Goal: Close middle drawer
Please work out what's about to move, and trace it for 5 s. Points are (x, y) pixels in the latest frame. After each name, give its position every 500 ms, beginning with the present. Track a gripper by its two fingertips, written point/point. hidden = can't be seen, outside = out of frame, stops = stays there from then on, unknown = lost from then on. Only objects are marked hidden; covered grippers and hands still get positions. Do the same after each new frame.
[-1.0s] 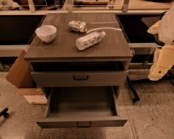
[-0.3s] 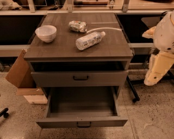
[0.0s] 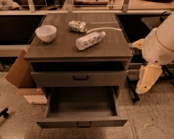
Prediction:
robot gripper: (133, 45)/(139, 91) (115, 68)/(123, 109) (110, 77)/(119, 116) (109, 82)/(118, 119) (106, 94)/(115, 124) (105, 108)/(109, 123) (105, 118)/(106, 123) (104, 125)/(105, 129) (103, 130)/(104, 133) (102, 130)/(103, 134) (103, 129)/(104, 132)

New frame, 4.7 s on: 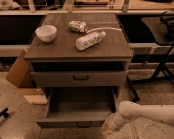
gray drawer with black handle: (82, 108) (82, 106) (82, 104) (82, 104) (82, 103) (82, 101) (82, 99) (82, 97) (82, 96) stops
robot gripper: (102, 130)/(104, 133) (103, 128)/(104, 132) (103, 124)/(104, 127) (103, 122)/(104, 125) (102, 118)/(103, 121) (101, 113)/(102, 116) (100, 108)/(101, 111) (99, 105)/(99, 107) (98, 102)/(98, 104) (97, 100)/(98, 102) (97, 100)/(98, 102)

